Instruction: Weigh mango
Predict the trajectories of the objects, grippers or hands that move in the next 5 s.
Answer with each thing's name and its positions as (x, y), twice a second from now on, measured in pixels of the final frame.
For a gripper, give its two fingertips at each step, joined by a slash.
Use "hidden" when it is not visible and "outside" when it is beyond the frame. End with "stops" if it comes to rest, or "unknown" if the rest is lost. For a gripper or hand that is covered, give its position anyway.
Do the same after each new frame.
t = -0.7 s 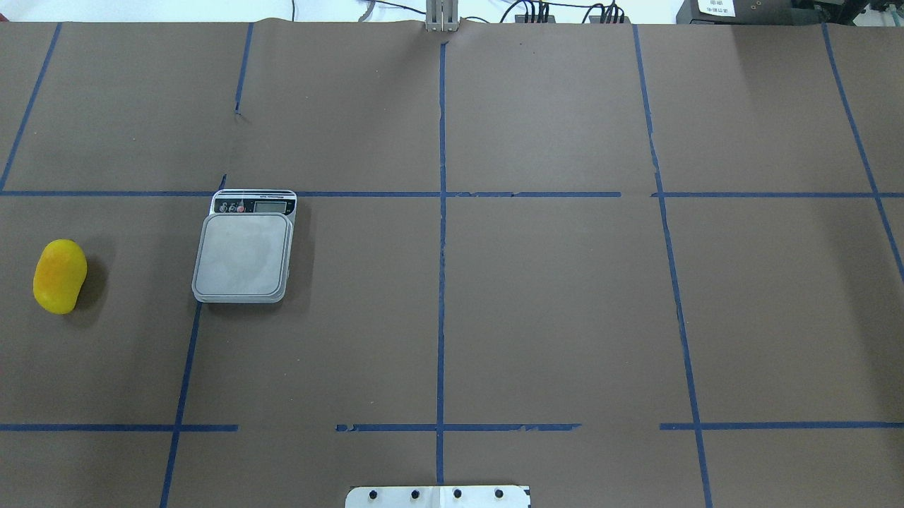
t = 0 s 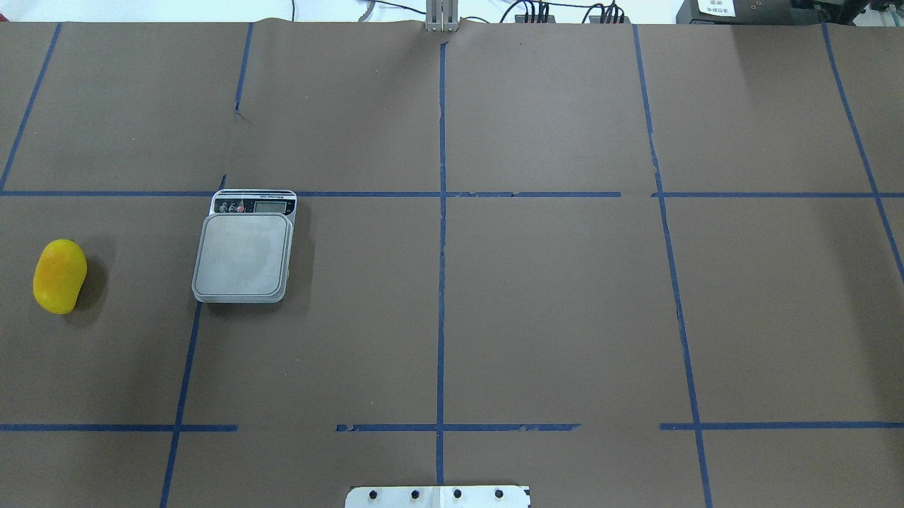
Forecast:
yellow mango: (59, 275) (59, 275) (59, 275) (59, 275) (59, 275) (58, 277) (51, 282) (77, 240) (146, 199) (213, 221) (219, 225)
black robot gripper: outside outside outside (81, 255)/(23, 255) (83, 265)/(30, 265) (85, 278)/(37, 276) (75, 285)/(28, 282) (101, 241)/(52, 240) (170, 196)/(122, 195) (233, 214)/(187, 213) (217, 194)/(164, 194)

